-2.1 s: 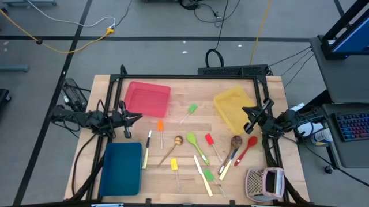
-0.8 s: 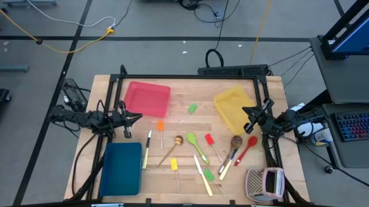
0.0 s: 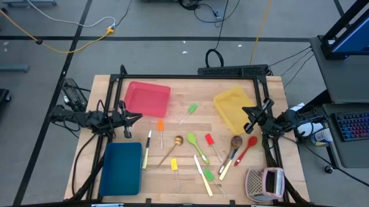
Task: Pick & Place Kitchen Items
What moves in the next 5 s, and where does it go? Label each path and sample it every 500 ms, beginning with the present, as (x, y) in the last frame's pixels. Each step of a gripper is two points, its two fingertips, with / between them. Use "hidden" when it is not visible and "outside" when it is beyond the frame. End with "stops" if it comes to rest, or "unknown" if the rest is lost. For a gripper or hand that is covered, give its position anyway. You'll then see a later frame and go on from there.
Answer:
robot's left gripper: (142, 115)/(143, 116) (142, 115)/(143, 116) (142, 115)/(143, 116) (142, 115)/(143, 116) (142, 115)/(143, 116) (142, 115)/(143, 116) (142, 114)/(143, 116) (141, 113)/(142, 115) (142, 115)/(142, 116) (149, 114)/(149, 118) (159, 114)/(161, 120)
robot's right gripper: (241, 110)/(241, 110) (241, 110)/(241, 110) (241, 111)/(241, 111) (247, 111)/(247, 111) (254, 113)/(255, 113) (245, 112)/(245, 112) (220, 119)/(220, 119) (209, 114)/(209, 114) (207, 115)/(208, 110) stops

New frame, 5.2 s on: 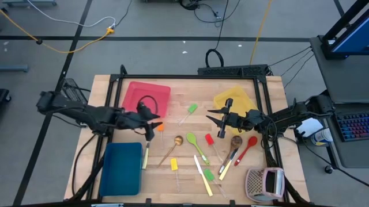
gold metal spoon: (172, 148) (172, 148) (172, 148) (172, 148) (172, 148) (172, 148) (172, 148) (172, 148) (171, 145) (166, 127) (162, 110)
robot's left gripper: (161, 117)/(163, 123) (168, 125)/(170, 130) (173, 138)/(175, 143) (173, 142)/(175, 147) (173, 142)/(175, 148) (173, 142)/(175, 147) (172, 140)/(174, 145) (173, 144)/(175, 149) (174, 142)/(175, 146) (175, 137)/(175, 137) (169, 107)/(169, 108)

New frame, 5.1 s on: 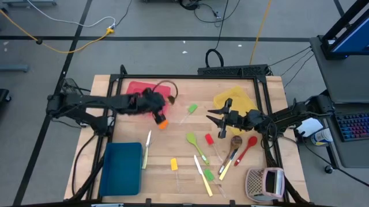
gold metal spoon: (161, 106) (152, 100) (146, 97) stops
robot's left gripper: (165, 103)/(165, 103) (152, 89)/(153, 90) (151, 96)/(151, 97) (150, 94)/(151, 96) (152, 93)/(153, 96) (159, 86)/(160, 90) (164, 91)/(165, 95) (166, 91)/(167, 96) (166, 91)/(167, 96) (166, 92)/(167, 96) (165, 95)/(166, 99)
robot's right gripper: (207, 114)/(208, 110) (208, 113)/(209, 109) (207, 114)/(208, 109) (206, 115)/(207, 111) (205, 121)/(206, 115) (208, 136)/(207, 128) (195, 151)/(196, 144) (197, 147)/(199, 141) (195, 149)/(197, 143) (199, 142)/(200, 141) (196, 140)/(196, 139)

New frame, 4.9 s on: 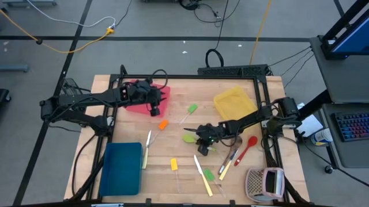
green plastic spoon: (197, 142) (193, 131) (186, 118) (185, 114) (182, 116) (182, 116) (182, 116) (182, 116) (179, 116) (163, 110) (158, 105)
robot's left gripper: (165, 93)/(166, 97) (166, 107)/(166, 112) (167, 122)/(167, 126) (173, 122)/(174, 126) (183, 119)/(184, 123) (183, 118)/(184, 124) (189, 117)/(190, 125) (189, 119)/(189, 121) (185, 120)/(185, 121) (166, 107)/(166, 108) (147, 95)/(148, 96)
robot's right gripper: (198, 140)/(199, 139) (189, 132)/(190, 131) (185, 119)/(185, 117) (183, 113)/(183, 112) (179, 117)/(179, 116) (179, 117)/(179, 116) (179, 117)/(179, 116) (179, 118)/(179, 116) (179, 119)/(180, 113) (179, 123)/(181, 117) (179, 124)/(180, 119)

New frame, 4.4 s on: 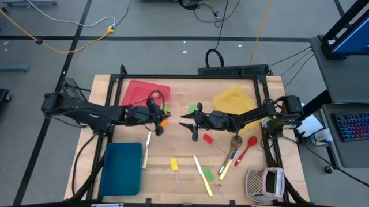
green plastic spoon: (164, 111) (159, 106) (154, 101) (149, 97) stops
robot's left gripper: (170, 112)/(171, 113) (150, 97)/(151, 98) (143, 96)/(144, 98) (142, 99)/(143, 100) (142, 97)/(145, 100) (146, 94)/(148, 97) (163, 98)/(164, 103) (167, 103)/(168, 108) (171, 103)/(173, 108) stops
robot's right gripper: (179, 122)/(181, 117) (179, 124)/(180, 119) (180, 125)/(181, 119) (180, 125)/(181, 119) (180, 125)/(181, 119) (181, 137)/(181, 129) (198, 149)/(198, 142) (226, 158)/(225, 151) (229, 161)/(226, 154) (226, 159)/(223, 153) (223, 156)/(222, 155)

